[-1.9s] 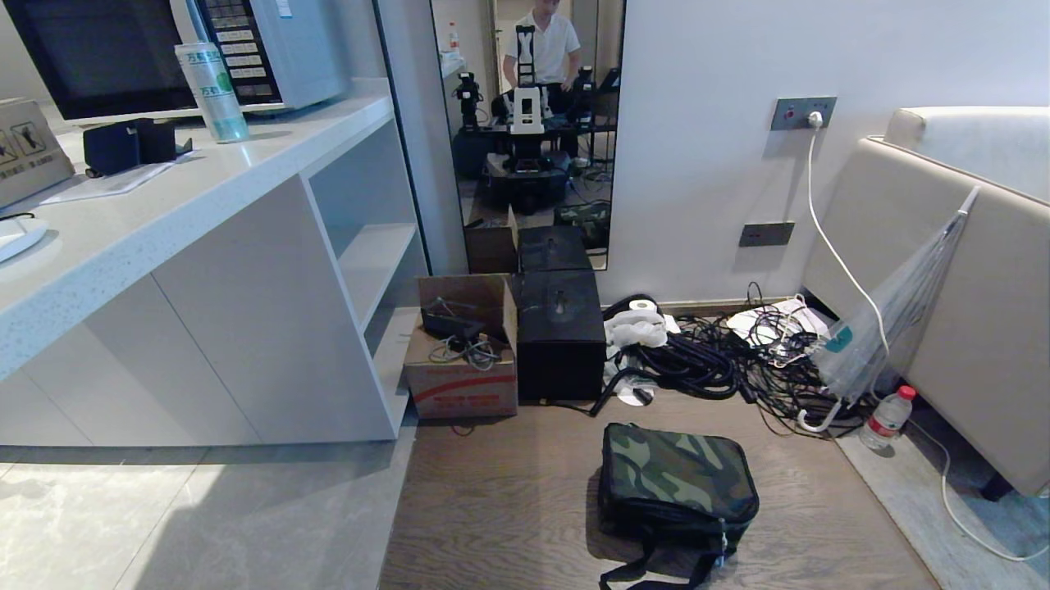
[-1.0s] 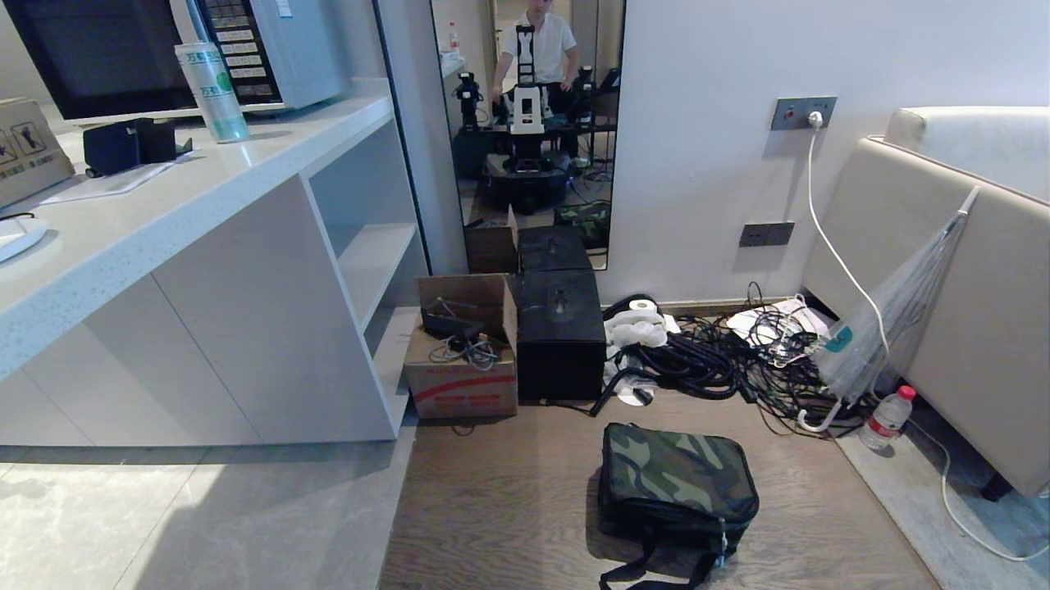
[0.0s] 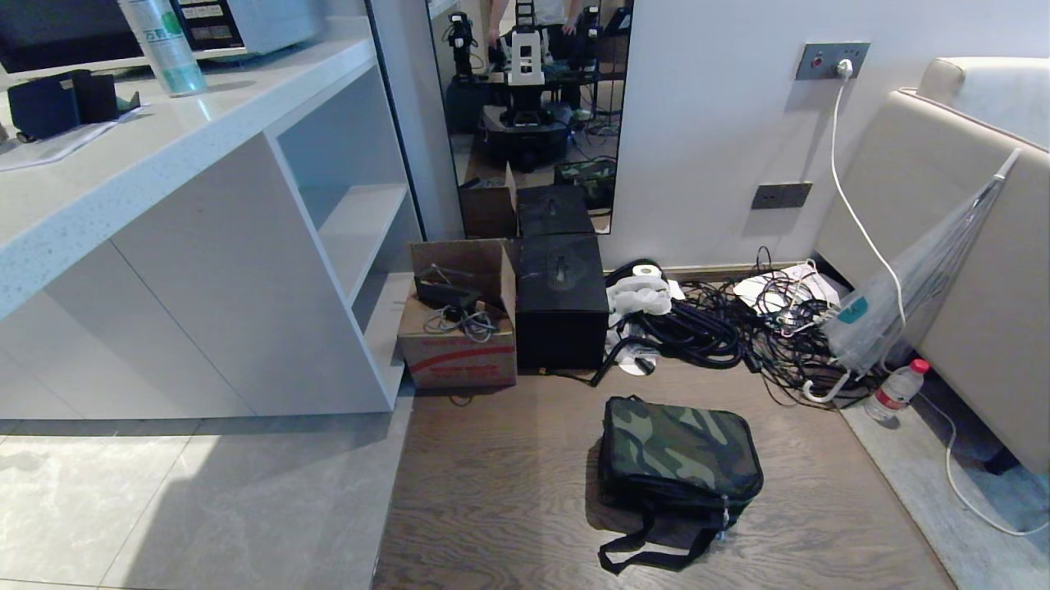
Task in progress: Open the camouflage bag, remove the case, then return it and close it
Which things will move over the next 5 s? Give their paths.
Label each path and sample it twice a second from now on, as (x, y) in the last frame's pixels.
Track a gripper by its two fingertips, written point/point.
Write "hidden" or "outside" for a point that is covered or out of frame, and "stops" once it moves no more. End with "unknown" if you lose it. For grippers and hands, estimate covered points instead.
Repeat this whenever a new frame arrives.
camouflage bag: (678, 461) (682, 436) (687, 412) (694, 390) (700, 368) (710, 345) (722, 324) (736, 308) stops

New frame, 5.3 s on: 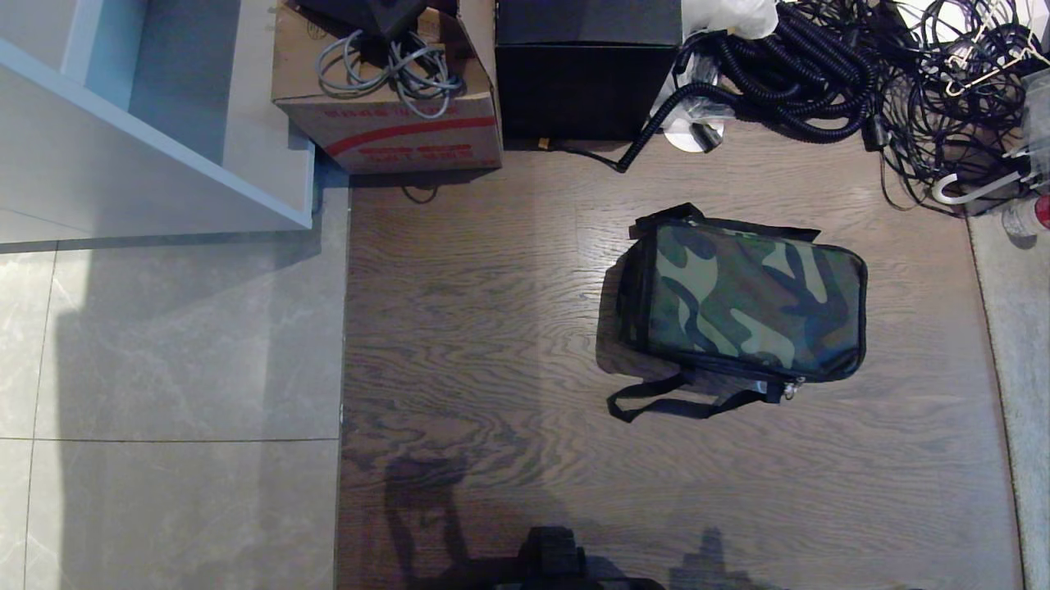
camouflage bag: (742, 303) (742, 303) (742, 303) (742, 303) (740, 302) (719, 294) (659, 281) stops
robot's right gripper: outside outside (1017, 423)/(1019, 423) (919, 358)/(921, 359) (868, 331)/(870, 332) (803, 318)/(804, 318) (742, 313)/(743, 314) (790, 321)/(792, 321) (808, 315)/(809, 315) (819, 315)/(820, 316) (820, 317)/(821, 318)

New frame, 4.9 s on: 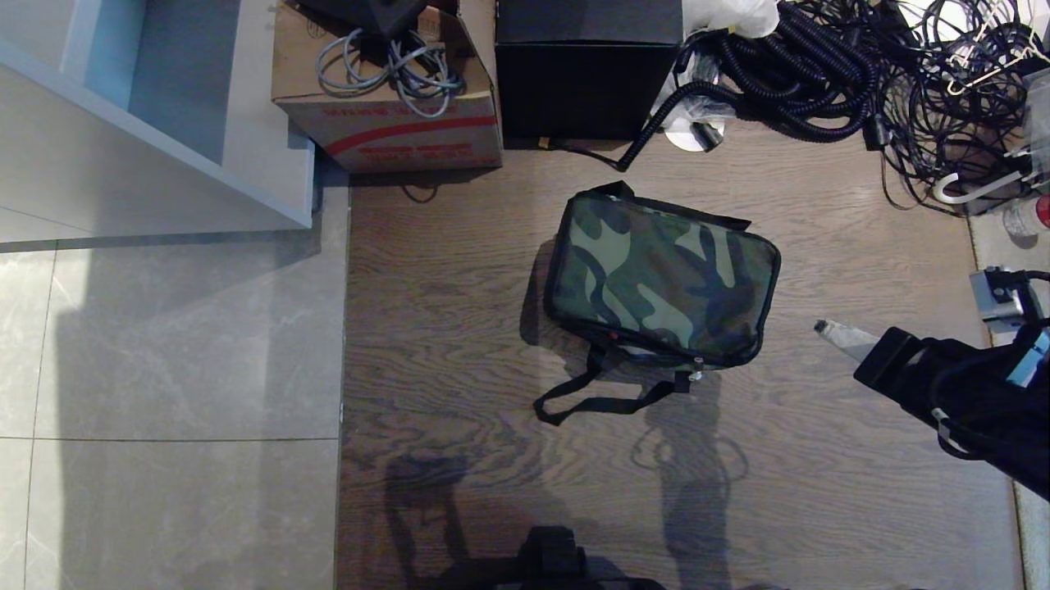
robot's right gripper: (819, 316)/(821, 316) (820, 317)/(821, 318) (801, 331)/(802, 332) (762, 367)/(763, 367) (728, 367)/(737, 369) (698, 398)/(740, 400) (675, 377)/(728, 387) (674, 339)/(728, 357) (675, 330)/(727, 354) (671, 341)/(728, 354) (653, 362)/(711, 366)

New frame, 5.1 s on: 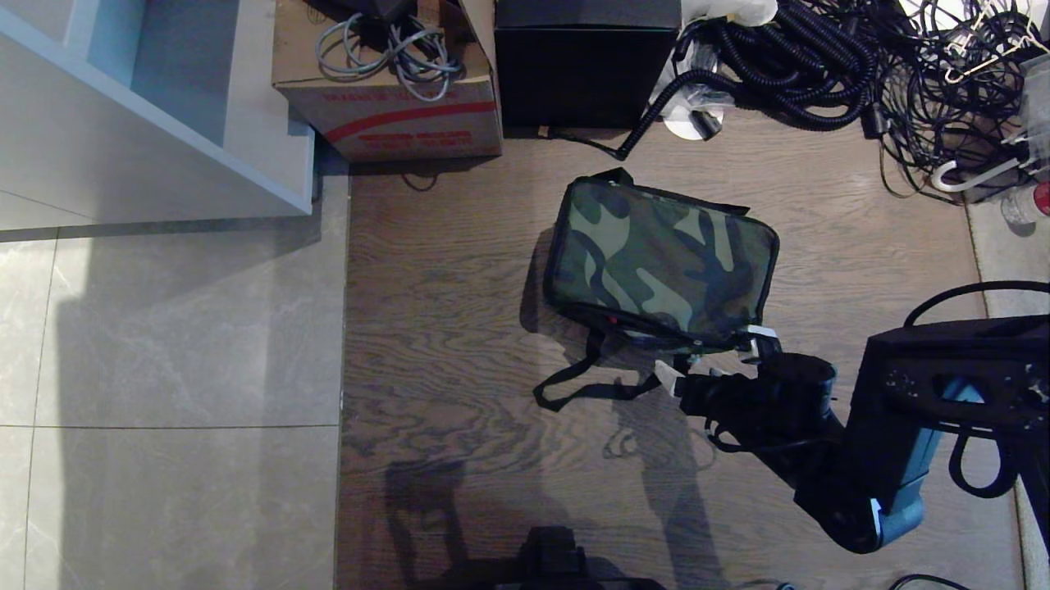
camouflage bag: (660, 267) (661, 266) (663, 265) (664, 267) (665, 265) (666, 265) (668, 270) (669, 276) (666, 283) stops
robot's right gripper: (652, 358)/(710, 363) (657, 331)/(714, 340) (674, 334)/(705, 339) (701, 348)/(703, 348) (724, 338)/(726, 338) (768, 343)/(769, 342) (780, 334)/(782, 334) (769, 361)/(771, 361) (741, 383)/(742, 383) (739, 391)/(741, 392) (771, 385)/(773, 385)

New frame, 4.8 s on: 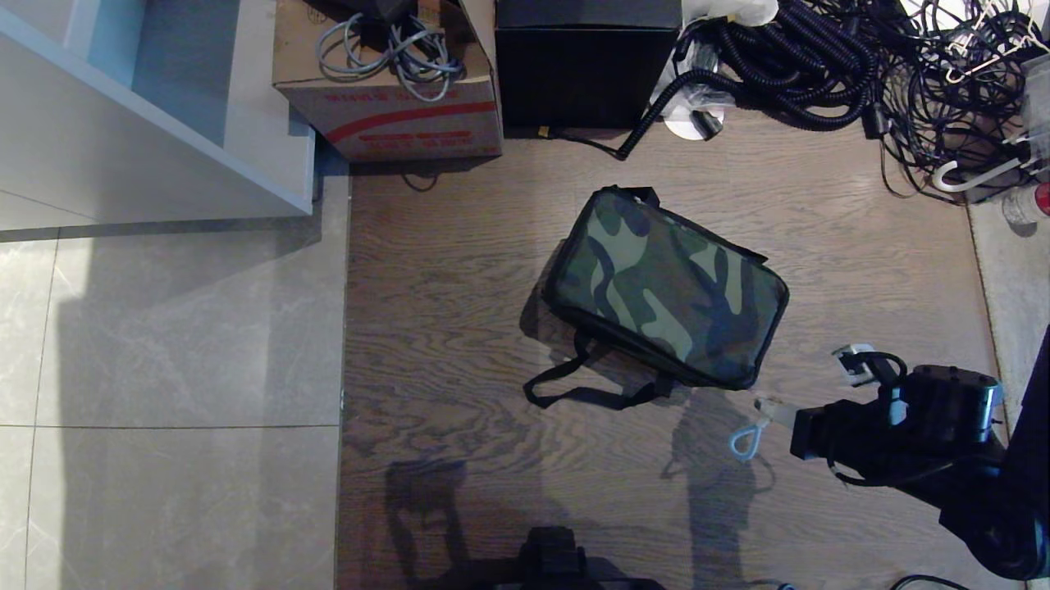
robot's right gripper: (761, 395)/(763, 395) (773, 358)/(775, 358) (786, 330)/(788, 330) (796, 298)/(798, 298) (802, 282)/(805, 282) (803, 276)/(808, 276) (786, 289)/(822, 285) (772, 304)/(812, 313) (745, 306)/(779, 331) (729, 319)/(761, 350) (727, 312)/(754, 351)

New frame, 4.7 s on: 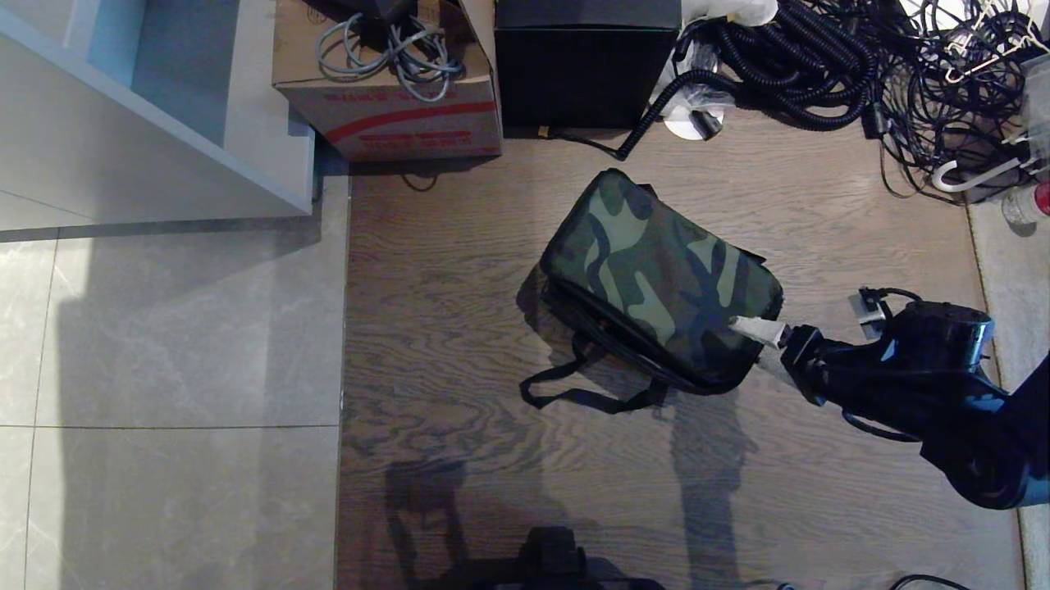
robot's right gripper: (728, 316)/(758, 352) (729, 309)/(755, 349) (729, 305)/(754, 344) (723, 314)/(748, 352) (710, 326)/(739, 363) (702, 318)/(731, 355) (701, 308)/(730, 345) (705, 280)/(728, 323) (711, 299)/(723, 320) (713, 313)/(714, 314) (746, 257)/(746, 258)

